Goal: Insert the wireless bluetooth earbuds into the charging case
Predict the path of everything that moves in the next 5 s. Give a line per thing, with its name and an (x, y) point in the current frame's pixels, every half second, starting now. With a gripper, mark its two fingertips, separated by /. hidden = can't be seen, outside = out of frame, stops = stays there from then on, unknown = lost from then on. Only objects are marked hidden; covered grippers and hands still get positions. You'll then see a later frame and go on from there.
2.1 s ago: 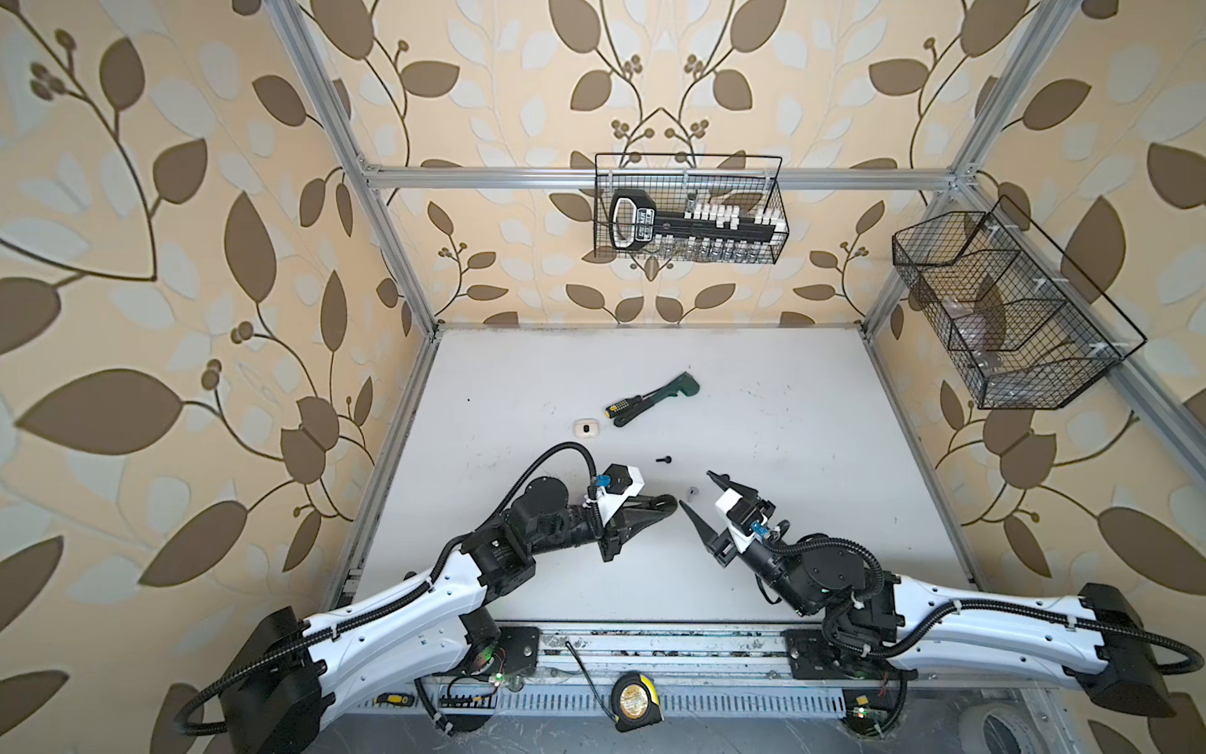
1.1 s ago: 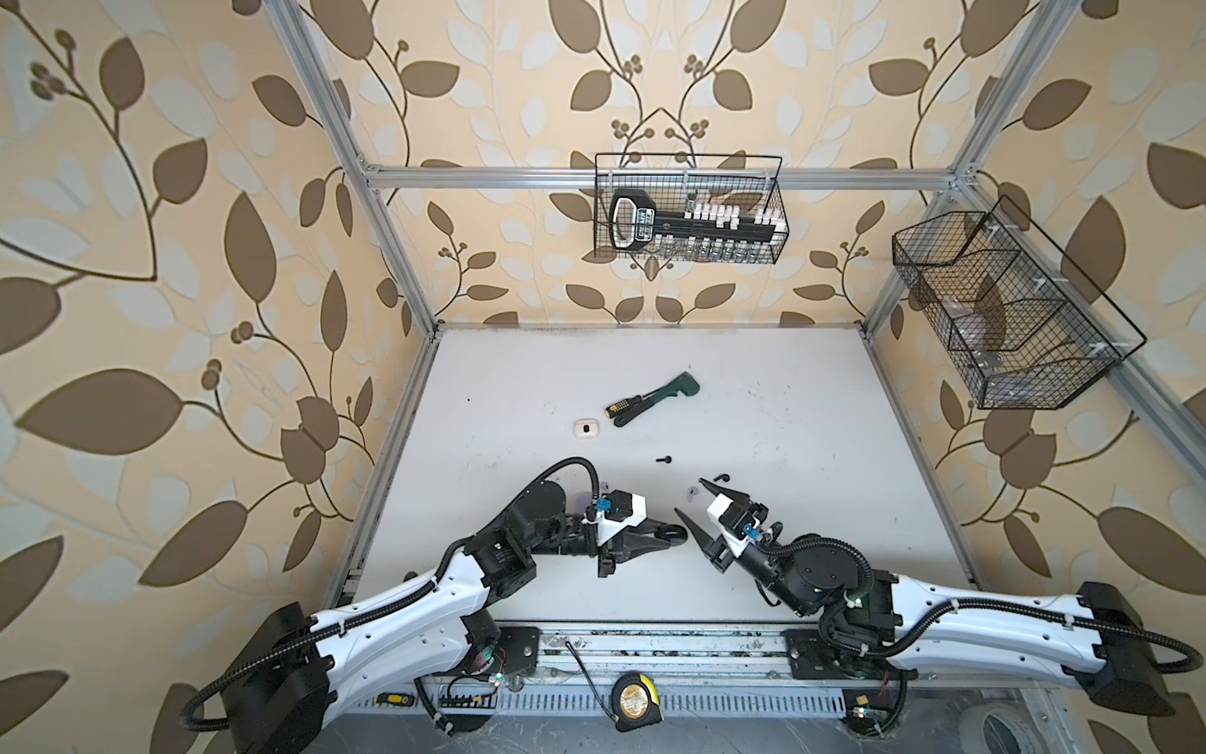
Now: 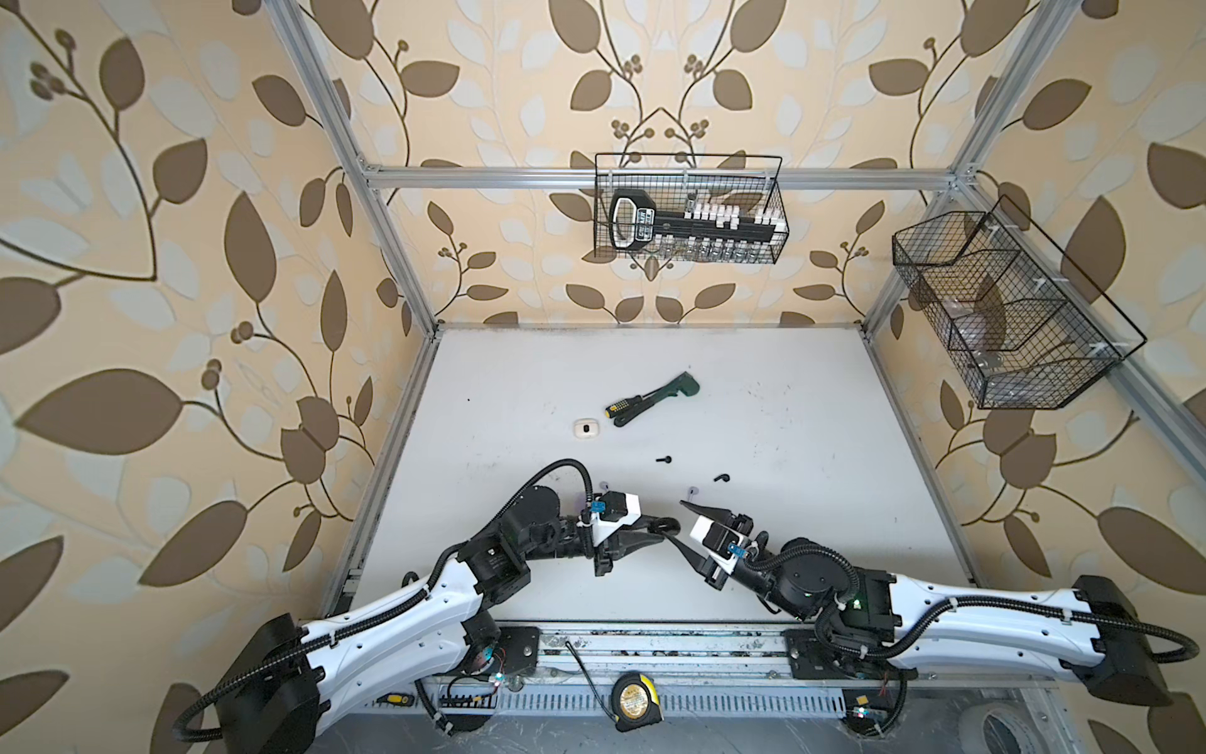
black charging case: (665, 526) (666, 526) (668, 510) (670, 479) stops
robot's left gripper: (661, 525)/(662, 536) (660, 527)/(662, 538) (662, 520)/(664, 531) (668, 482)/(673, 490) stops
robot's right gripper: (665, 533)/(680, 505) (671, 511)/(690, 486) (680, 494)/(702, 472) (765, 430)/(796, 434) (732, 456)/(758, 461) (705, 465)/(734, 466) (708, 469)/(737, 468) (713, 479)/(740, 477) (722, 485)/(745, 484) (704, 472)/(739, 470) (707, 471)/(741, 469)

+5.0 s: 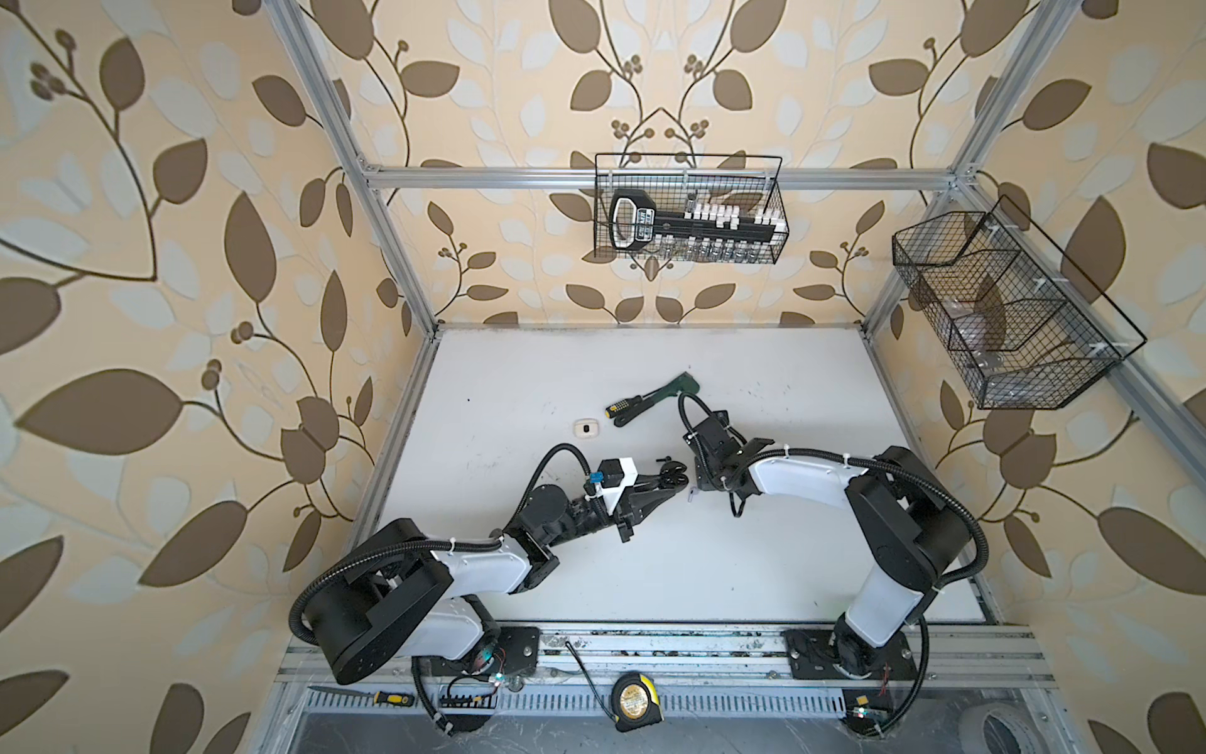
robot's right gripper: (707, 471)/(741, 469) (717, 479)/(743, 478) (721, 480)/(741, 479) (723, 475)/(739, 474) (723, 474)/(734, 474) (722, 474)/(733, 474) (724, 476)/(734, 476) (725, 476)/(734, 476) (729, 478)/(735, 478) (733, 462)/(740, 463) (713, 467)/(721, 467)

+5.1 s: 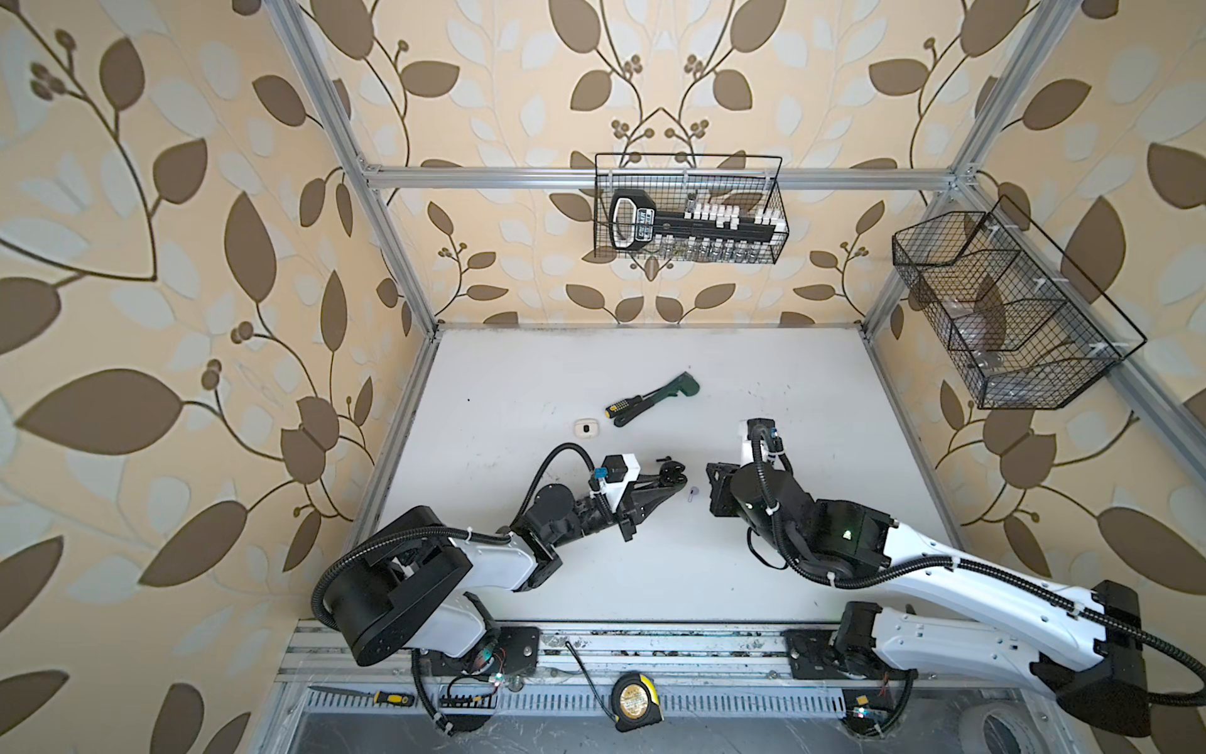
robot's right gripper: (709, 467)/(717, 468) (688, 466)/(696, 466) (682, 461)/(688, 461) (683, 463)/(689, 463) (677, 463)/(683, 463) (678, 469)/(684, 469) (677, 474)/(682, 475) (672, 477)/(679, 477) (665, 476)/(684, 477) (678, 454)/(708, 453) (698, 424)/(730, 428)

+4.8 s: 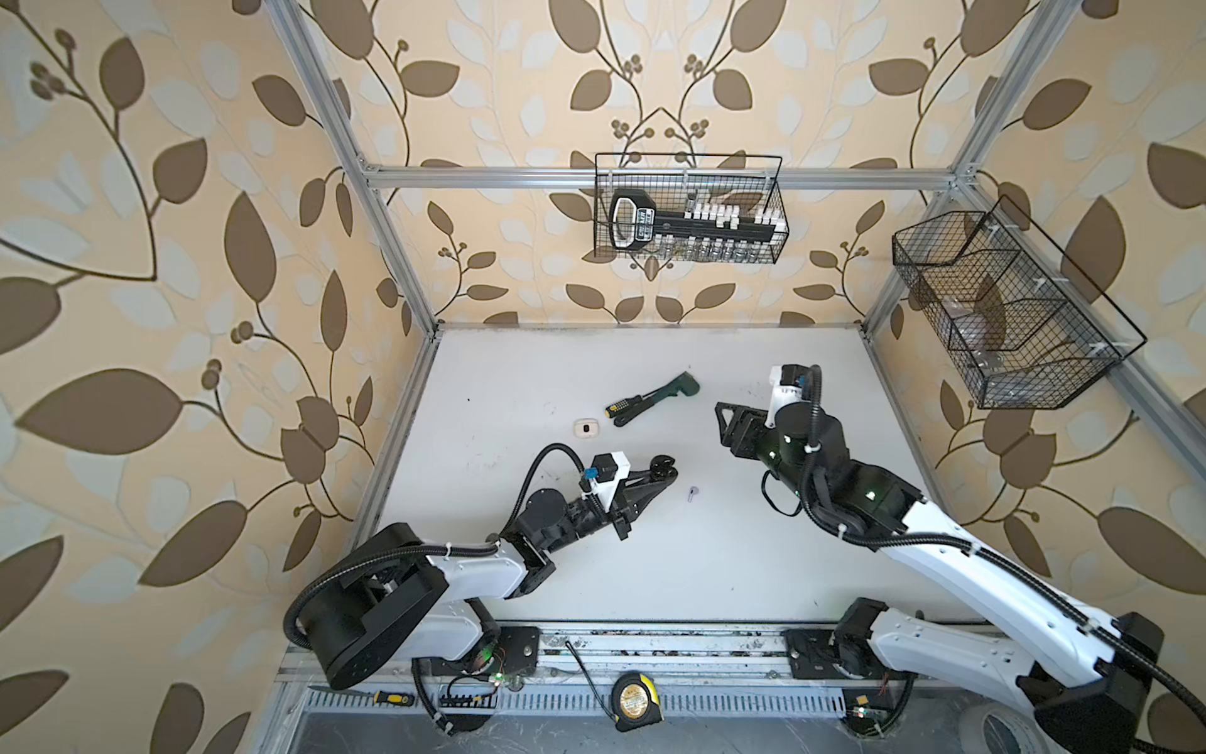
black charging case: (663, 466) (643, 454) (637, 451) (633, 449) (635, 451) (633, 449) (633, 449) (633, 449) (634, 449) (636, 452) (645, 458)
black earbud: (667, 469) (646, 456) (641, 452) (637, 451) (639, 452) (637, 451) (637, 451) (637, 451) (638, 451) (640, 453) (649, 461)
robot's left gripper: (658, 474)/(663, 482) (639, 461)/(646, 467) (636, 457)/(642, 463) (631, 457)/(637, 462) (633, 459)/(639, 465) (632, 458)/(638, 464) (631, 458)/(638, 464) (631, 458)/(638, 464) (631, 458)/(638, 464) (633, 460)/(639, 466) (641, 465)/(647, 471)
robot's right gripper: (717, 407)/(747, 414) (681, 454)/(713, 454) (652, 463)/(683, 458) (655, 455)/(686, 451) (659, 452)/(690, 448) (667, 461)/(694, 458) (667, 463)/(684, 461) (663, 462)/(674, 461) (662, 461)/(669, 460) (666, 461)/(671, 461) (687, 463)/(692, 463)

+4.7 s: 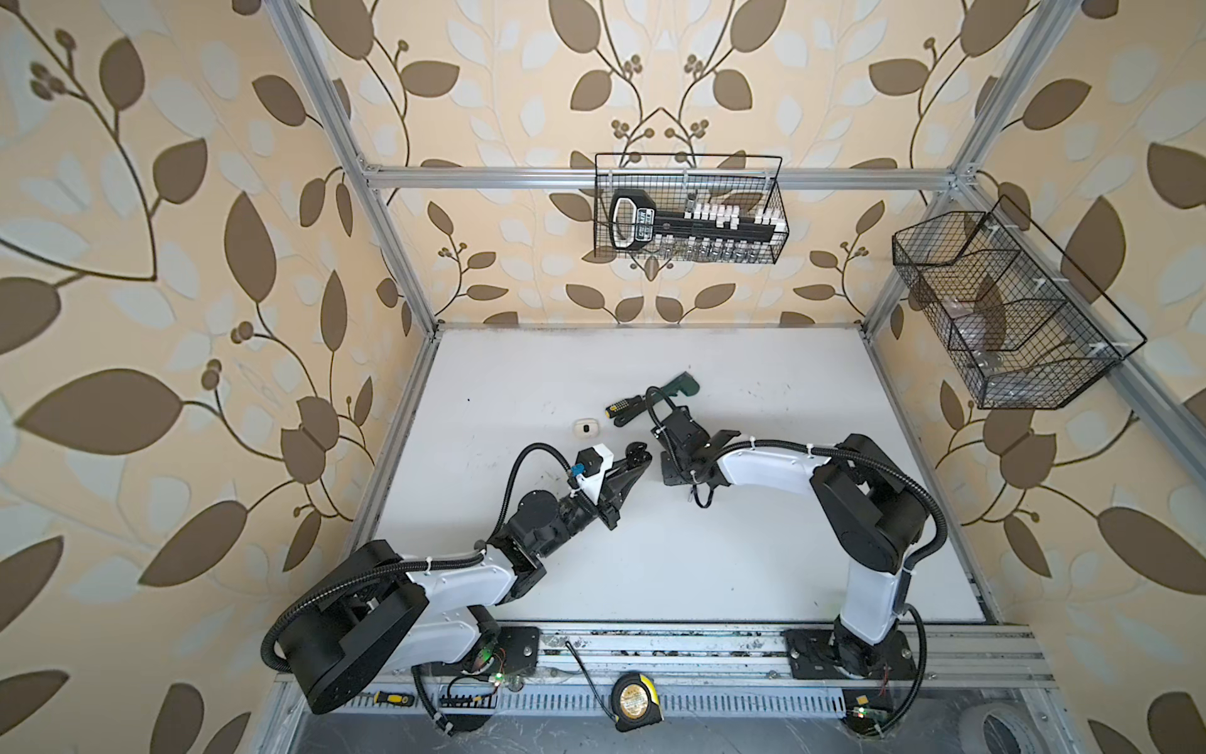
black charging case: (637, 452) (651, 462) (660, 461) (668, 464) stops
black earbud: (641, 454) (655, 465) (663, 464) (671, 467) hidden hidden hidden hidden hidden hidden (675, 470)
robot's left gripper: (635, 461)/(641, 468) (649, 467)/(655, 473) (657, 465)/(663, 469) (666, 473)/(671, 478) stops
robot's right gripper: (678, 466)/(682, 466) (692, 458)/(697, 458) (704, 452)/(709, 453) (698, 440)/(702, 441) (671, 447)/(677, 448) (667, 450)/(673, 451) (666, 449)/(671, 451) (668, 449)/(673, 450) (668, 455)/(674, 456) (663, 456)/(678, 458) (695, 425)/(714, 427)

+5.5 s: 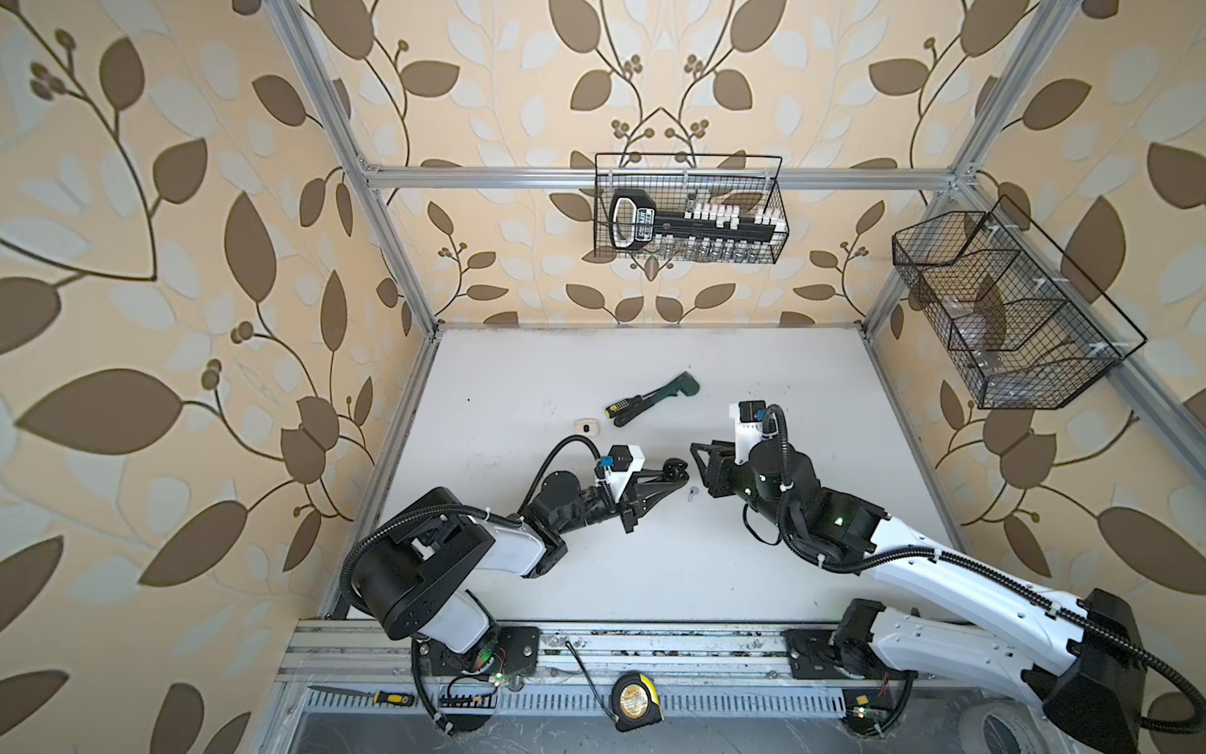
black charging case: (675, 469) (673, 469) (672, 469) (671, 469) (672, 471) (674, 474) (676, 478) (678, 482) (668, 481) (655, 485) (649, 492)
robot's left gripper: (671, 477)/(675, 485) (671, 478)/(674, 486) (667, 476)/(671, 484) (667, 476)/(671, 484) (666, 476)/(670, 484) (674, 487)/(677, 496) (676, 489)/(679, 498) (674, 488)/(677, 498) (663, 484)/(666, 492) (653, 487)/(657, 496) (643, 493)/(647, 502)
robot's right gripper: (692, 447)/(711, 445) (681, 458)/(699, 455) (673, 464)/(689, 460) (671, 467)/(689, 462) (671, 466)/(688, 461) (699, 442)/(717, 440) (684, 452)/(700, 451) (681, 452)/(696, 450) (661, 459)/(667, 458) (646, 464)/(652, 463) (635, 471)/(641, 469)

